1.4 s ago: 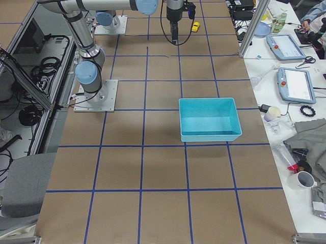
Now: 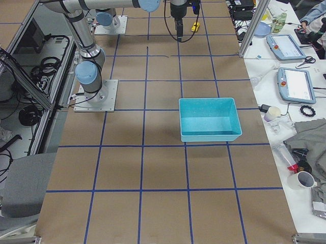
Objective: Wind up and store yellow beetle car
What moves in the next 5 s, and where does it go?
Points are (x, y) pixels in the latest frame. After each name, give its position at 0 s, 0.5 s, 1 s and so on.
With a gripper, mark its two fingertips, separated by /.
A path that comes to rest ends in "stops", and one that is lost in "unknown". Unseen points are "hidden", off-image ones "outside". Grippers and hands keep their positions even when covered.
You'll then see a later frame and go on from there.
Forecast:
robot's left gripper: outside outside outside outside outside outside (185, 4)/(195, 6) (189, 15)/(199, 17) (190, 23)/(200, 24) (190, 26)/(200, 28) (194, 27)/(201, 28)

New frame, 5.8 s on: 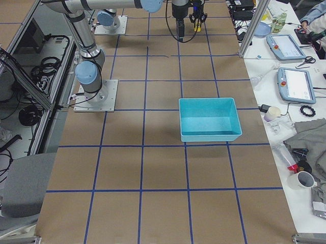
yellow beetle toy car: (198, 26) (197, 30) (195, 34) (195, 33) (195, 30) (194, 26) (194, 21) (194, 19) (194, 19) (194, 19) (196, 21)
robot's left gripper: (196, 29)/(201, 28) (194, 35)/(199, 35) (193, 37)/(198, 37) (193, 36)/(198, 36) (193, 31)/(198, 31) (193, 28)/(198, 28) (192, 23)/(197, 24) (192, 20)/(197, 20) (191, 17)/(201, 16) (191, 19)/(200, 18) (194, 21)/(199, 20)

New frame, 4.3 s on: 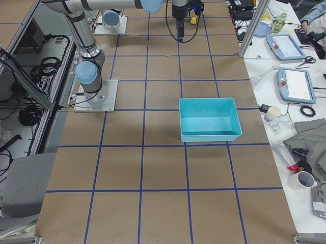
yellow beetle toy car: (194, 19) (196, 21) (198, 22) (197, 30) (197, 30) (196, 29) (195, 25) (196, 28) (196, 33) (197, 39) (201, 72)
robot's left gripper: (191, 18)/(201, 17) (193, 20)/(199, 20) (196, 24)/(201, 23) (196, 32)/(201, 32) (195, 33)/(200, 33) (195, 31)/(200, 31) (194, 26)/(199, 26) (194, 23)/(199, 23) (193, 22)/(200, 22) (194, 19)/(203, 18) (196, 11)/(205, 12)

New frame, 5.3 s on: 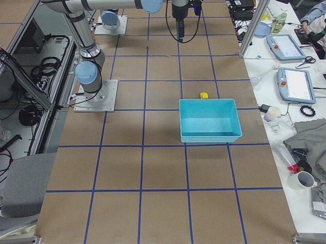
yellow beetle toy car: (204, 97) (204, 96) (204, 96) (204, 96) (204, 96) (204, 95) (205, 95) (206, 94) (206, 101) (206, 110) (203, 118)
robot's left gripper: (195, 0)/(203, 3) outside outside outside outside outside outside outside stops
robot's right gripper: (179, 31)/(180, 42) (178, 34)/(183, 44) (180, 49)/(192, 57) (189, 75)/(204, 78) (195, 91)/(209, 92) (197, 95)/(210, 96) (197, 97)/(209, 98) (201, 95)/(208, 96) (207, 86)/(214, 86) (204, 106)/(212, 106) (196, 122)/(203, 122)

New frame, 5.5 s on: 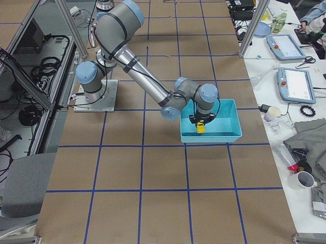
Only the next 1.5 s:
robot's right gripper: (196, 125)/(203, 125) (197, 110)/(212, 113) (200, 64)/(212, 71) (192, 35)/(197, 44)

